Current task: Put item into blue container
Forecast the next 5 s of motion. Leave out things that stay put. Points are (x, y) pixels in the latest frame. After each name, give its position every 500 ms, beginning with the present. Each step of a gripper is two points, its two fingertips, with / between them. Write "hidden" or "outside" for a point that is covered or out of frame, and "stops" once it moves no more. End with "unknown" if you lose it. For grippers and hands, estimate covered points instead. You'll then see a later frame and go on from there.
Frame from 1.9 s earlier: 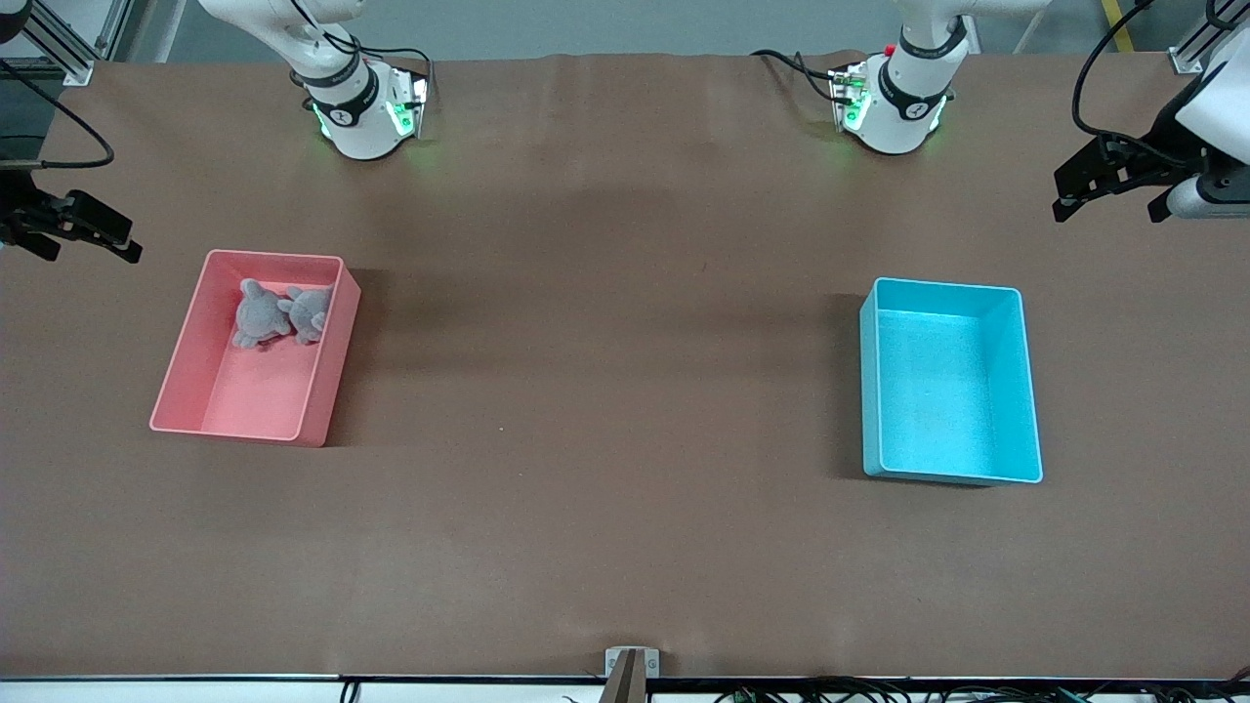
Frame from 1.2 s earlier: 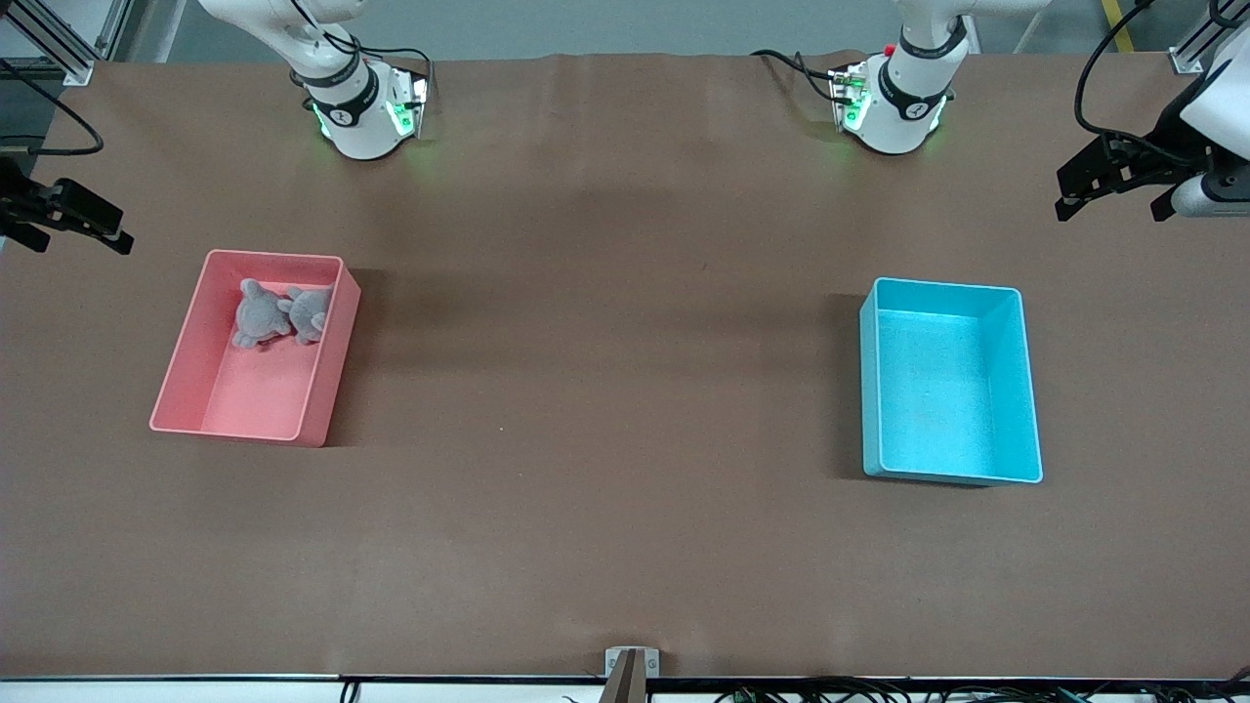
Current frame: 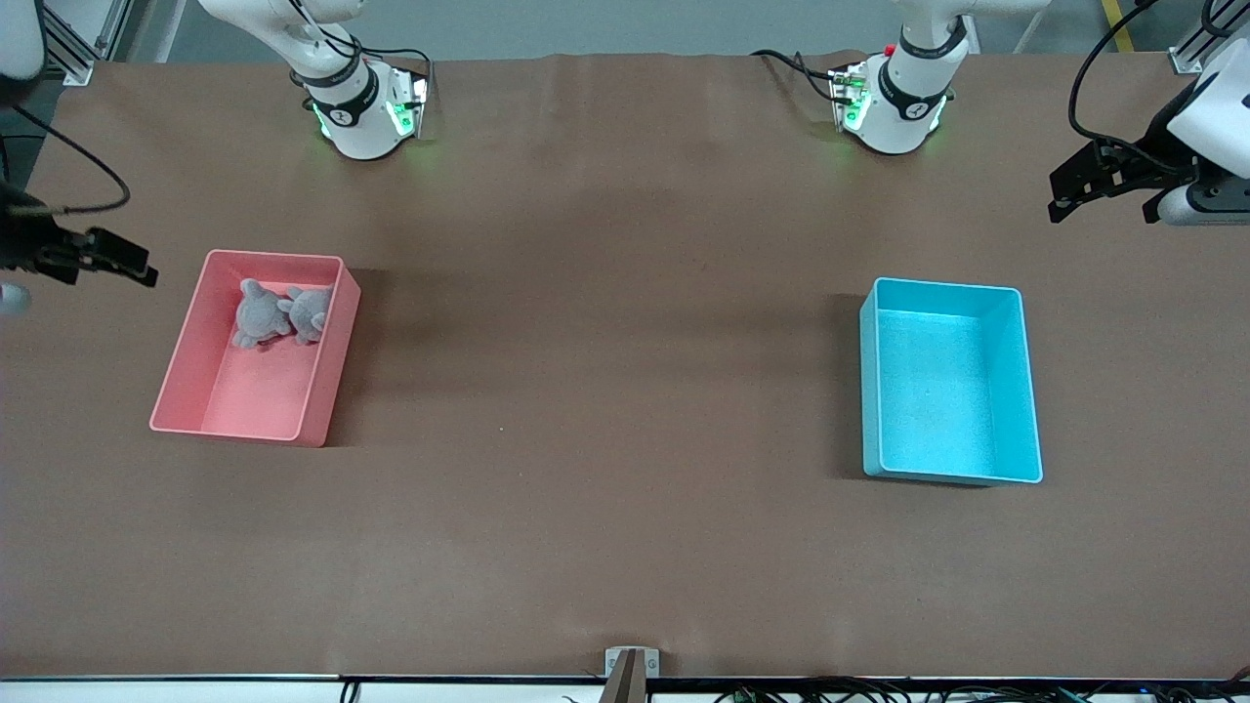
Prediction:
gray plush toy: (260, 314) (260, 314) (260, 314) (260, 314) (259, 315) (257, 316) (247, 317) (248, 324) (355, 338) (462, 352) (557, 370)
robot's right gripper: (81, 279)/(154, 282) (131, 321)/(193, 326) (196, 318)/(246, 326) (223, 309)/(271, 318) (230, 307)/(275, 317) (244, 309)/(276, 316) (252, 310)/(265, 313) (212, 313)/(223, 316) (290, 327)/(301, 332) (445, 340)/(454, 348) (563, 365)/(570, 374)

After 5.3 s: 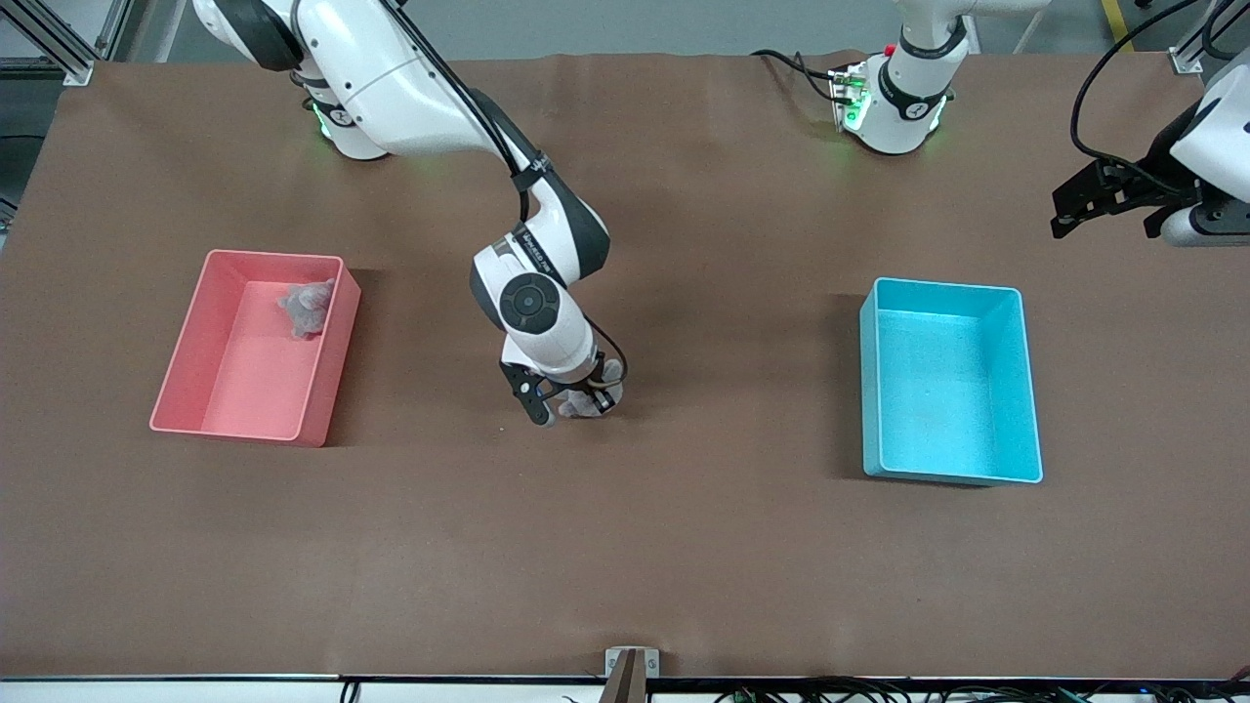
gray plush toy: (592, 389) (596, 398) (596, 398) (596, 398) (596, 398) (596, 398) (596, 398) (598, 400) (676, 420) (839, 423) (947, 407)
robot's left gripper: (1057, 232)/(1143, 231) (1036, 243)/(1120, 244) (925, 281)/(1003, 292) (748, 364)/(812, 363) (623, 421)/(675, 400) (590, 412)/(632, 389) (587, 408)/(622, 390) (592, 405)/(609, 396) (656, 438)/(670, 431) (853, 431)/(865, 426) (955, 415)/(967, 412)
robot's right gripper: (594, 385)/(600, 395) (595, 381)/(610, 403) (536, 384)/(571, 426) (354, 374)/(405, 405) (233, 324)/(283, 347) (245, 306)/(289, 328) (270, 300)/(311, 321) (283, 295)/(323, 316) (298, 302)/(317, 311) (284, 304)/(295, 309) (257, 308)/(269, 315)

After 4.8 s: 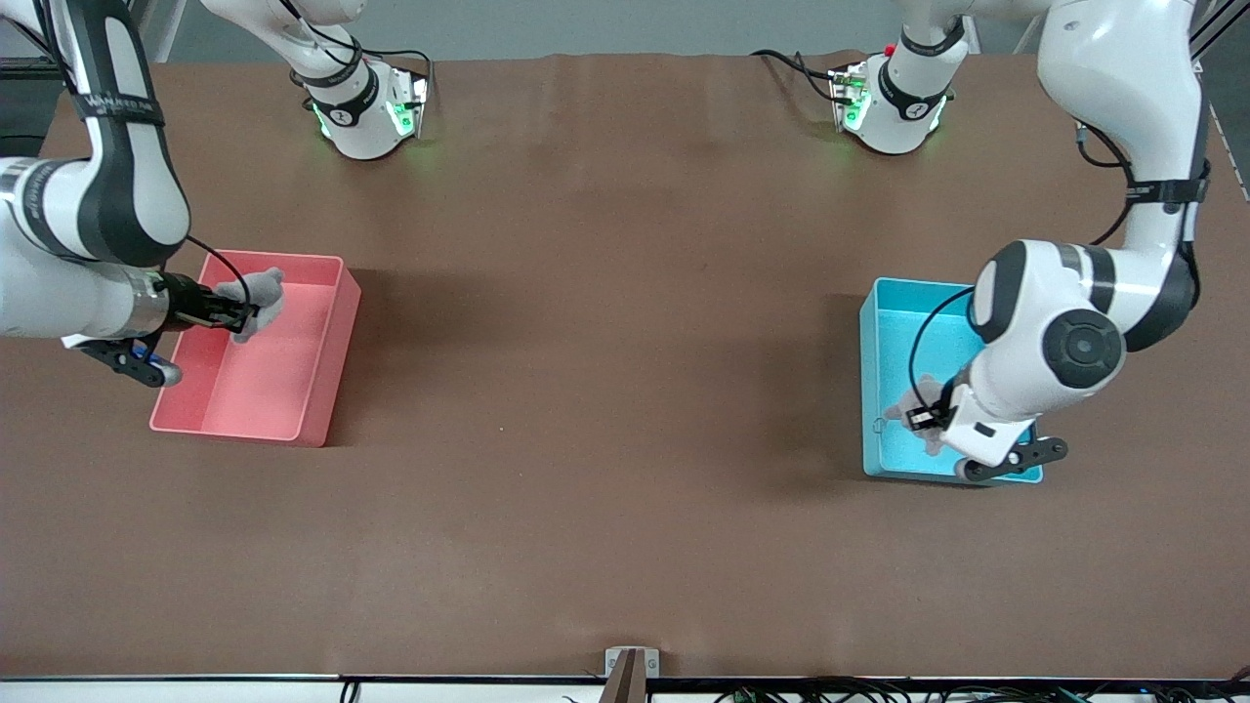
gray plush toy: (930, 414) (966, 406) (970, 427) stops
gray and white plush toy: (252, 301) (362, 319) (501, 354) (583, 382) (593, 386) (595, 389) (595, 391) (589, 391) (588, 395) (628, 396) (786, 396)
robot's left gripper: (930, 423)/(941, 420) (959, 411)/(993, 402) (963, 406)/(1025, 393) (847, 383)/(907, 373) (734, 382)/(788, 363) (677, 401)/(722, 374) (622, 410)/(659, 380) (575, 409)/(606, 377) (584, 407)/(601, 389) (623, 407)/(632, 400) (777, 403)/(787, 400)
robot's right gripper: (243, 304)/(255, 310) (348, 314)/(359, 323) (494, 350)/(503, 360) (578, 379)/(585, 388) (590, 380)/(596, 390) (562, 381)/(589, 422) (428, 394)/(477, 429) (259, 388)/(321, 403) (133, 377)/(201, 382) (107, 382)/(177, 388) (120, 369)/(190, 375)

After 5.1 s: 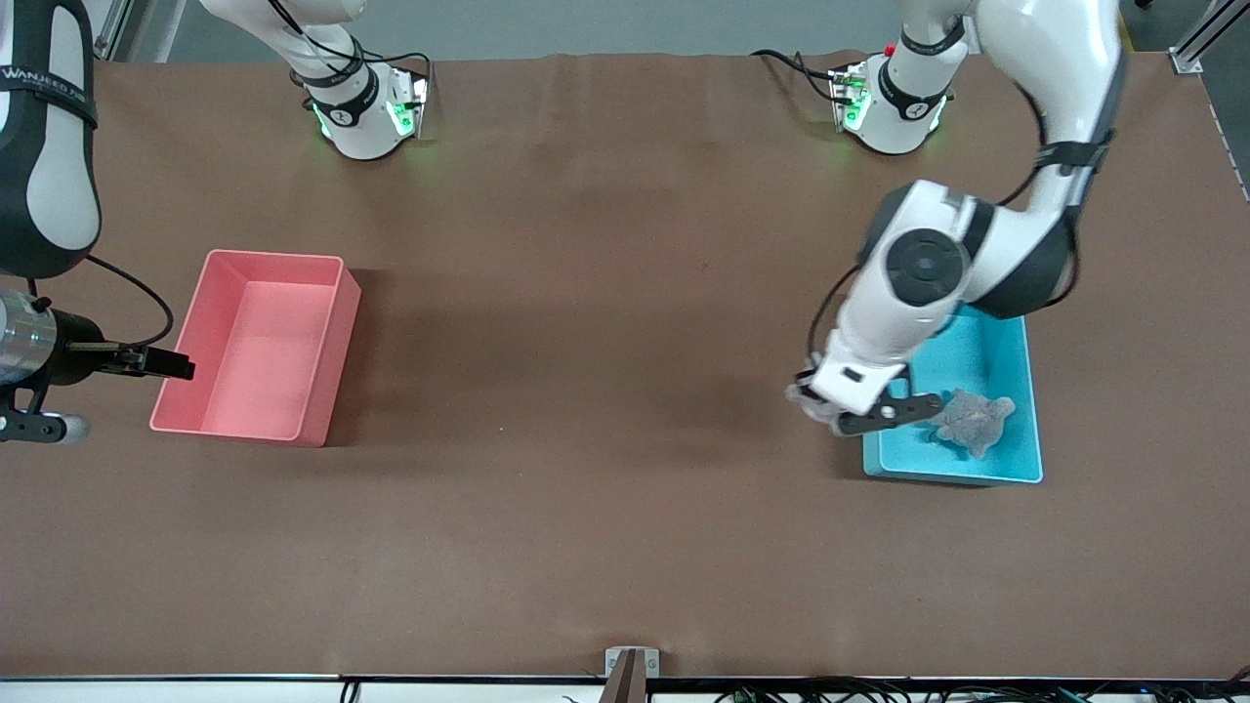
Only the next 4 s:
gray and white plush toy: (822, 396) (886, 373) (947, 351) (939, 346) (932, 340) stops
robot's left gripper: (822, 398)/(832, 396) (989, 381)/(999, 381) (986, 367)/(1032, 364) (1100, 295)/(1182, 286) (1121, 236)/(1214, 227) (1077, 214)/(1170, 210) (1070, 222)/(1159, 219) (1057, 221)/(1145, 220) (1057, 222)/(1144, 220)
robot's right gripper: (121, 365)/(189, 371) (123, 342)/(194, 346) (106, 310)/(178, 314) (86, 262)/(161, 267) (78, 256)/(154, 259) (66, 250)/(144, 251) (70, 251)/(148, 251) (74, 252)/(151, 251) (85, 250)/(160, 248)

